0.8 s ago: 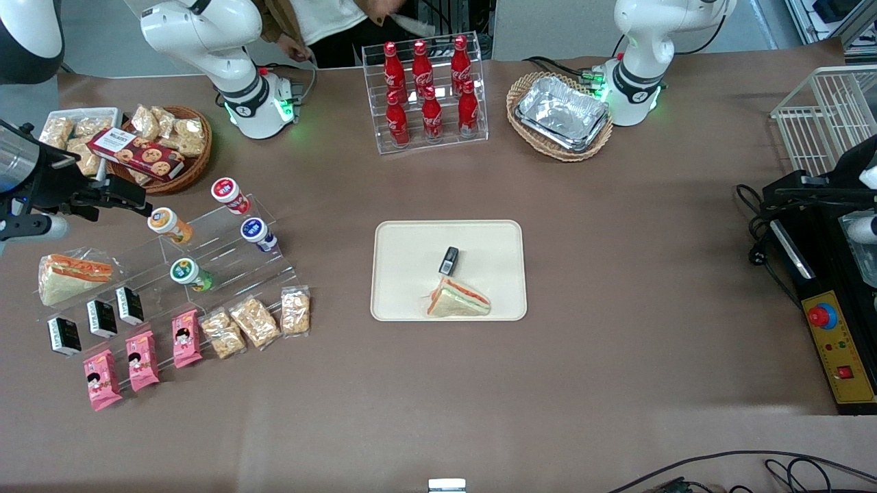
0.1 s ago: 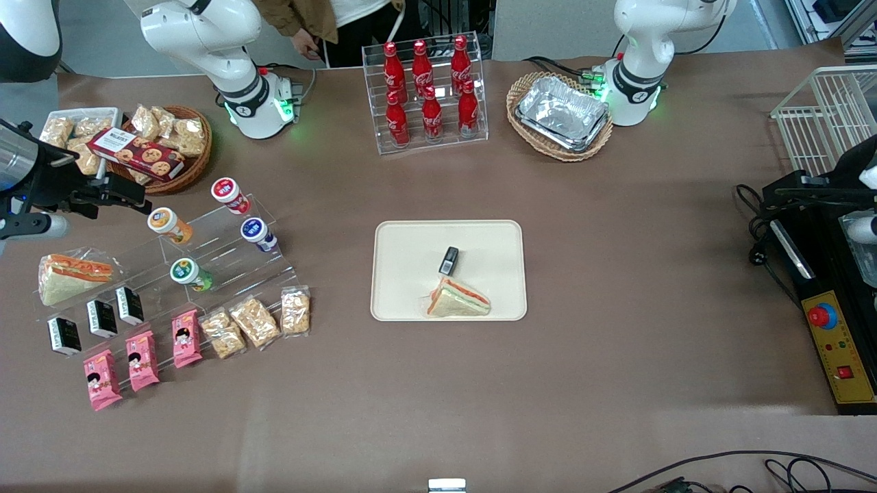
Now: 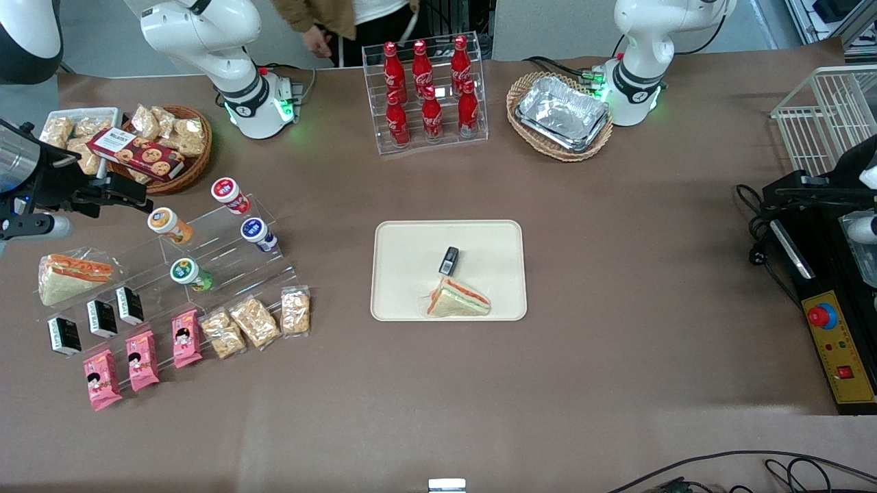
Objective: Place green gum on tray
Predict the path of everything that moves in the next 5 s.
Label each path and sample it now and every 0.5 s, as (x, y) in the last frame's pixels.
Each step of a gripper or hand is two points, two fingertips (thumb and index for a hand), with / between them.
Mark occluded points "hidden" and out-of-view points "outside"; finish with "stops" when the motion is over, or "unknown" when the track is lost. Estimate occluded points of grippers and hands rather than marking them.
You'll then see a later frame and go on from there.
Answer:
green gum bottle: (190, 274) (190, 274) (190, 274) (190, 274) (190, 274) (190, 274) (190, 274) (190, 273) (174, 252) (169, 211) (241, 184)
human hand on the left: (326, 45)/(326, 56) (401, 17)/(399, 30) (362, 24)/(354, 35) (335, 11)/(328, 17) (319, 4)/(314, 7) (327, 7)/(327, 15) (329, 5)/(323, 11) (316, 12)/(310, 21) (315, 4)/(310, 10) outside (308, 3)/(304, 8)
gripper: (102, 212)/(150, 208) (101, 231)/(149, 219) (127, 256)/(170, 244) (149, 267)/(189, 254) (154, 278)/(192, 267) (161, 281)/(199, 270) (170, 278)/(205, 267) (179, 278)/(202, 271) (153, 253)/(178, 244) (126, 208)/(154, 198) (240, 164)/(269, 161)

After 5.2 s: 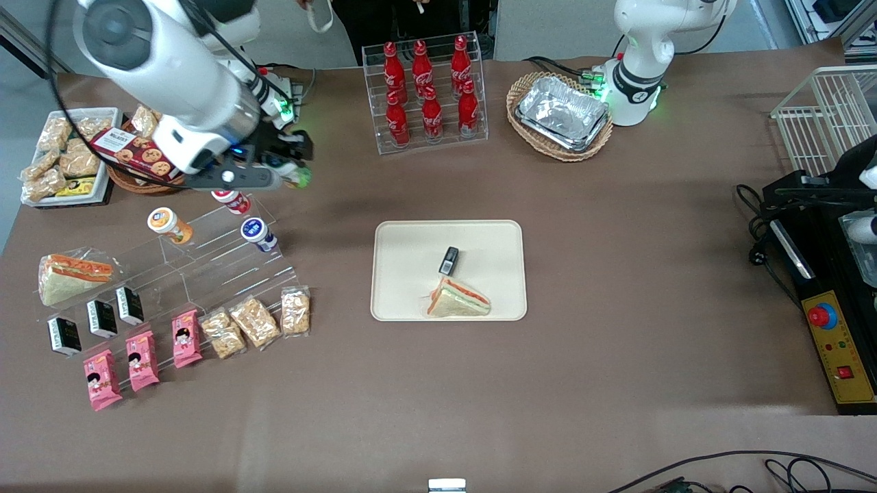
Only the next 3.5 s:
green gum bottle: (292, 173) (350, 203) (384, 223) (399, 234) stops
human hand on the left: (308, 3)/(304, 8) outside outside (324, 13)/(322, 23) (320, 12)/(317, 21) (316, 11)/(313, 20) (316, 10)/(312, 18) (302, 10)/(299, 19)
gripper: (275, 164)/(304, 163) (340, 199)/(365, 200) (378, 215)/(400, 217) (388, 229)/(409, 231) (391, 232)/(413, 234) (377, 236)/(412, 240) (306, 226)/(348, 229) (207, 190)/(256, 189)

